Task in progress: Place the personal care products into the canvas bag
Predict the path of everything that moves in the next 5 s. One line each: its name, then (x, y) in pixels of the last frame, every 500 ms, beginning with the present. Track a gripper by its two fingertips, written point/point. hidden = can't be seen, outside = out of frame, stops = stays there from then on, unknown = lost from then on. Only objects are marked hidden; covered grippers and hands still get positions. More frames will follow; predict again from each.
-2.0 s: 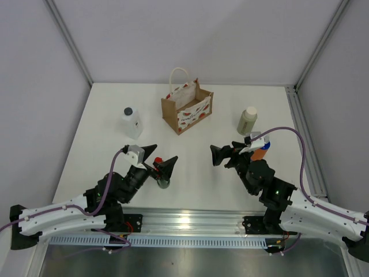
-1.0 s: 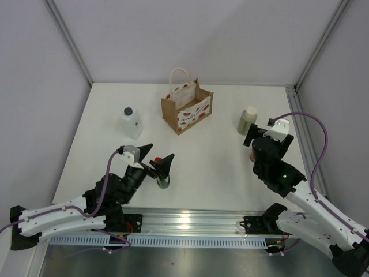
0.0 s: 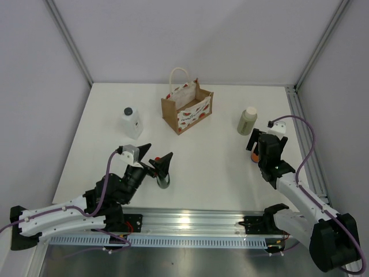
orange pump bottle with blue top: (261, 149) (261, 149) (254, 146) (226, 123) (200, 95) (187, 93) (185, 106) (185, 110) stops
robot's right gripper: (254, 140)/(272, 145) (255, 142)/(272, 146) (252, 144)/(264, 146) (209, 99)/(223, 97) (181, 71)/(193, 68) (180, 86)/(191, 84) (180, 101)/(190, 99) (179, 105)/(189, 102) (179, 105)/(191, 102) (179, 96)/(195, 92) (212, 67)/(233, 66)

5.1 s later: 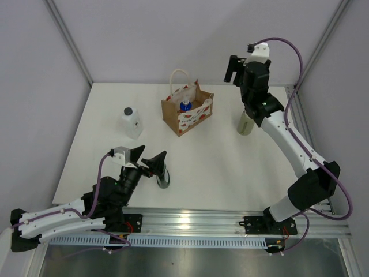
pale green bottle with cream cap: (247, 121) (247, 121) (247, 121) (247, 121) (246, 122) (242, 117) (231, 80) (212, 80) (199, 94) (196, 99) (195, 102)
robot's right gripper: (230, 68)/(252, 70) (241, 102)/(260, 105) (240, 112)/(259, 115) (242, 116)/(260, 119) (241, 119)/(256, 121) (240, 120)/(253, 122) (224, 77)/(241, 77) (204, 71)/(220, 70) (193, 88)/(207, 86) (191, 97)/(204, 95) (191, 99)/(204, 96)

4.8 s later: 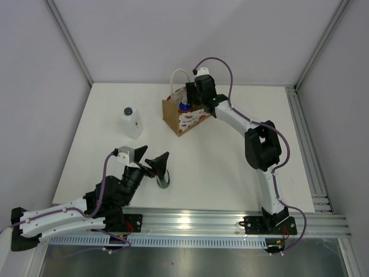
robot's left gripper: (148, 146)/(168, 152) (148, 146)/(168, 152) (148, 146)/(168, 152) (148, 146)/(168, 152) (148, 146)/(168, 152) (150, 146)/(171, 152) (153, 147)/(175, 153) (153, 152)/(175, 155) (153, 160)/(173, 163) (156, 163)/(166, 164) (152, 159)/(164, 160)
robot's right gripper: (190, 98)/(204, 95) (191, 101)/(204, 99) (191, 103)/(204, 101) (190, 103)/(204, 101) (189, 93)/(205, 90) (203, 85)/(220, 83) (213, 133)/(229, 133) (213, 149)/(227, 147) stops

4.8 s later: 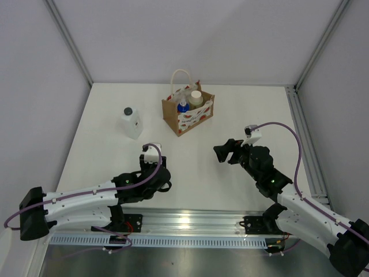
dark green bottle with red cap: (161, 174) (159, 155) (163, 155) (167, 154) (171, 154) (171, 154) (170, 154) (166, 155) (165, 131) (168, 104) (174, 93)
robot's left gripper: (152, 162)/(163, 163) (154, 138)/(166, 138) (159, 119)/(171, 120) (165, 138)/(175, 140) (164, 139)/(178, 142) (166, 142)/(178, 144) (167, 145)/(177, 146) (162, 146)/(172, 148) (162, 122)/(174, 124) (161, 80)/(173, 81) (174, 79)/(184, 82)

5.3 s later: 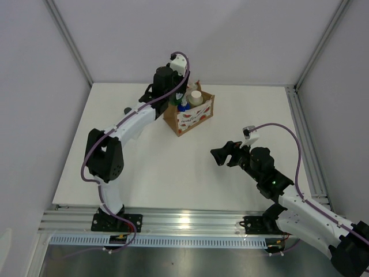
robot's left gripper: (178, 76)/(187, 80) (179, 74)/(189, 77) (181, 73)/(190, 77) (181, 72)/(190, 75) (182, 72)/(192, 75) (184, 71)/(193, 75) (182, 70)/(191, 73) (183, 70)/(192, 74) (182, 71)/(191, 75) (180, 84)/(189, 87) (178, 88)/(187, 92)
robot's right gripper: (212, 150)/(225, 148) (210, 151)/(224, 148) (210, 151)/(223, 148) (210, 151)/(223, 148) (208, 153)/(221, 150) (208, 153)/(221, 150) stops

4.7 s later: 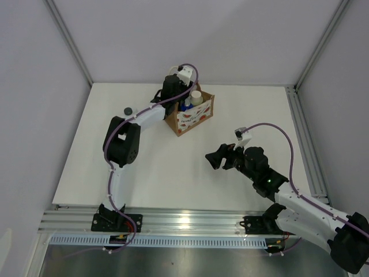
robot's left gripper: (180, 86)/(188, 90) (177, 90)/(185, 94) (170, 84)/(185, 89) (154, 77)/(172, 80) (115, 109)/(135, 107) (120, 120)/(138, 119) (125, 118)/(141, 118) (126, 117)/(142, 118) (126, 119)/(141, 119) (126, 114)/(140, 114) (128, 116)/(138, 116)

